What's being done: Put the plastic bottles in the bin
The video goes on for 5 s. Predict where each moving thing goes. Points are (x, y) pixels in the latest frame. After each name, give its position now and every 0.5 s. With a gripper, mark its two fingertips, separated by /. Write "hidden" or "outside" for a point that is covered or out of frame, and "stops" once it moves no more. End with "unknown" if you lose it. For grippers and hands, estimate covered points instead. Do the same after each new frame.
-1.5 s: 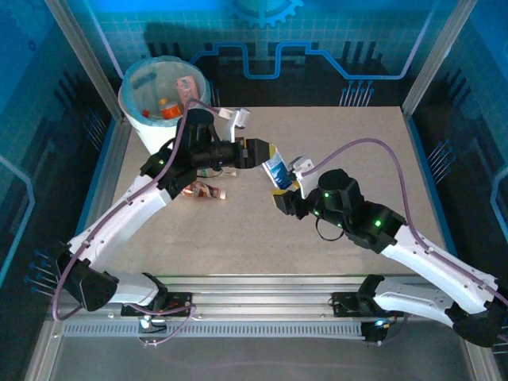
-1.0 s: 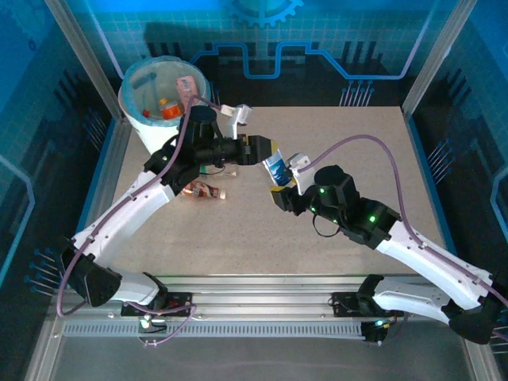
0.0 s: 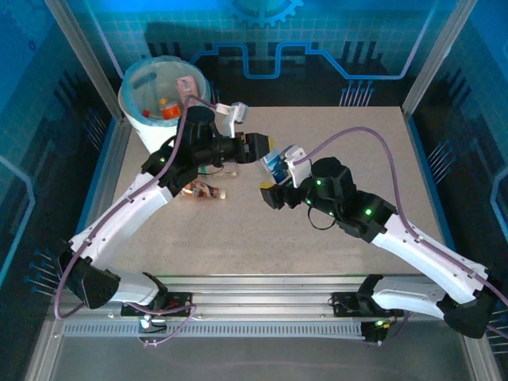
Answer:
blue-label plastic bottle: (273, 164) (238, 140) (203, 116) (175, 98) (178, 101) (180, 103) stops
robot's left gripper: (263, 143)/(273, 143) (229, 109)/(239, 107) (149, 44)/(164, 42) (160, 76)/(173, 74) (173, 96)/(188, 94) (166, 87)/(186, 84) (178, 94)/(185, 93) (166, 84)/(182, 81) (164, 119)/(182, 117) (170, 164)/(186, 162) (164, 173)/(181, 171)
robot's right gripper: (264, 184)/(286, 166) (265, 177)/(293, 158) (268, 170)/(297, 152) (257, 170)/(286, 152) (253, 170)/(281, 153) (246, 168)/(274, 151) (240, 170)/(267, 153) (229, 166)/(255, 149) (212, 183)/(230, 163) (205, 196)/(218, 175) (208, 200)/(220, 181)

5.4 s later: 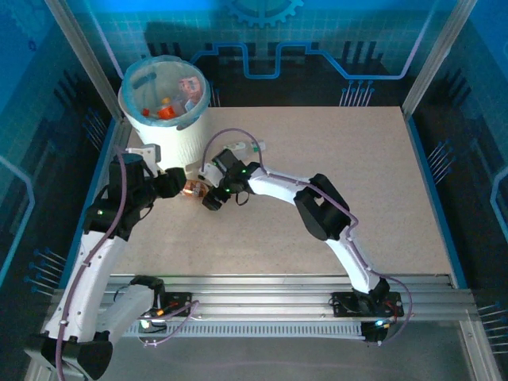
brown coffee bottle: (200, 190) (206, 191) (212, 191) (220, 183) (222, 183) (220, 164) (193, 94) (174, 92) (155, 91) (151, 101) (148, 106)
robot's left gripper: (164, 174)/(181, 172) (164, 174)/(181, 172) (169, 171)/(191, 165) (196, 166)/(209, 158) (205, 169)/(214, 164) (200, 151)/(209, 146) (164, 79)/(177, 74) (131, 61)/(146, 54) (129, 74)/(145, 68) (129, 80)/(153, 73) (131, 76)/(154, 70)
robot's right gripper: (207, 202)/(218, 186) (214, 201)/(218, 194) (230, 205)/(235, 198) (234, 201)/(239, 194) (235, 200)/(240, 192) (230, 198)/(248, 176) (228, 182)/(251, 159) (226, 172)/(250, 150) (227, 174)/(251, 153) (225, 174)/(248, 154) (228, 167)/(249, 148)

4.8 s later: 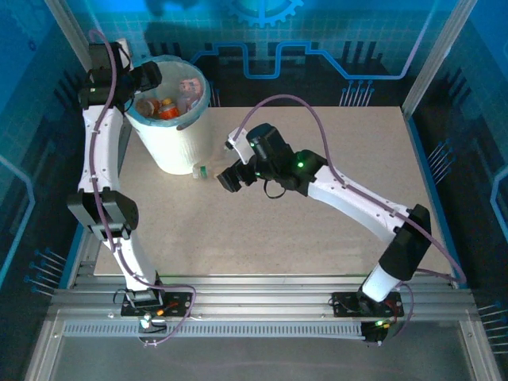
clear bottle with green band and yellowish label: (216, 170) (216, 170) (216, 170) (216, 172) (217, 176) (225, 178) (236, 178) (241, 180) (244, 183) (243, 181) (238, 171)
robot's left gripper: (131, 79)/(153, 72) (153, 89)/(177, 87) (188, 146)/(206, 148) (189, 147)/(207, 148) (189, 147)/(207, 148) (183, 141)/(202, 140) (188, 149)/(204, 145) (205, 160)/(215, 154) (215, 159)/(222, 153) (232, 170)/(236, 169) (226, 162)/(231, 161)
robot's right gripper: (223, 175)/(246, 154) (228, 169)/(243, 149) (219, 175)/(228, 155) (223, 182)/(231, 162) (228, 186)/(232, 173) (239, 191)/(244, 179) (248, 202)/(255, 189) (255, 195)/(263, 180) (254, 201)/(262, 186) (250, 204)/(257, 188) (248, 206)/(262, 181)

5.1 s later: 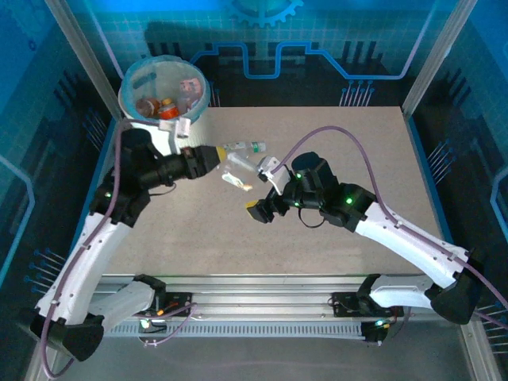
clear bottle with green band and yellowish label: (237, 169) (161, 76) (151, 89) (158, 103) stops
robot's left gripper: (218, 152)/(224, 151) (133, 63)/(146, 59) (132, 74)/(144, 70) (131, 77)/(152, 71) (134, 70)/(154, 64) (160, 82)/(181, 79) stops
robot's right gripper: (248, 204)/(264, 179) (239, 183)/(259, 158) (234, 188)/(253, 163) (230, 183)/(250, 159) (239, 151)/(258, 134) (240, 158)/(254, 143) (246, 172)/(258, 158) (239, 154)/(255, 143) (222, 138)/(242, 136) (212, 136)/(229, 136) (230, 151)/(249, 148)

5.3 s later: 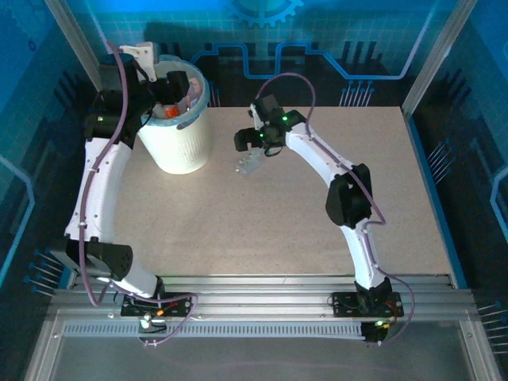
clear bottle with green band and white cap: (255, 160) (247, 153) (250, 156) (257, 158) (261, 156) (264, 148) (271, 162) (293, 162) (290, 168) (283, 172) (277, 176)
robot's left gripper: (160, 77)/(183, 76) (161, 78)/(184, 76) (158, 78)/(181, 77) (163, 81)/(184, 79) (162, 87)/(184, 85) (186, 103)/(204, 100) (239, 132)/(254, 133) (269, 146)/(280, 153) (274, 149)/(283, 156) (275, 149)/(282, 153) (272, 147)/(280, 150)
robot's right gripper: (240, 145)/(265, 142) (235, 154)/(260, 154) (239, 164)/(264, 163) (253, 172)/(271, 171) (256, 174)/(271, 173) (261, 168)/(277, 165) (270, 186)/(285, 178) (288, 187)/(302, 177) (283, 193)/(297, 182) (278, 197)/(291, 185) (271, 201)/(284, 188)

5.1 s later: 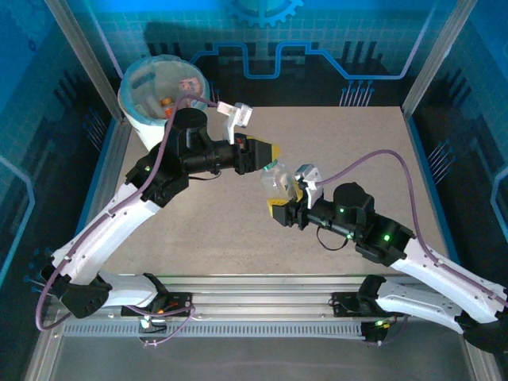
clear bottle with green band and white cap: (276, 176) (261, 178) (225, 156) (165, 86) (163, 87) (170, 93) stops
robot's left gripper: (272, 146)/(279, 149) (253, 146)/(262, 149) (209, 134)/(220, 135) (126, 39)/(141, 36) (139, 57)/(154, 53) (140, 55)/(157, 51) (158, 63)/(174, 61) (154, 72)/(169, 68) (146, 71)/(164, 66) (121, 122)/(142, 118) (148, 188)/(165, 184)
robot's right gripper: (270, 200)/(283, 188) (259, 201)/(277, 182) (261, 193)/(287, 173) (243, 175)/(271, 156) (230, 166)/(258, 144) (230, 165)/(257, 144) (228, 165)/(254, 145) (226, 166)/(253, 145) (225, 160)/(252, 140) (282, 149)/(314, 138) (336, 194)/(367, 195)

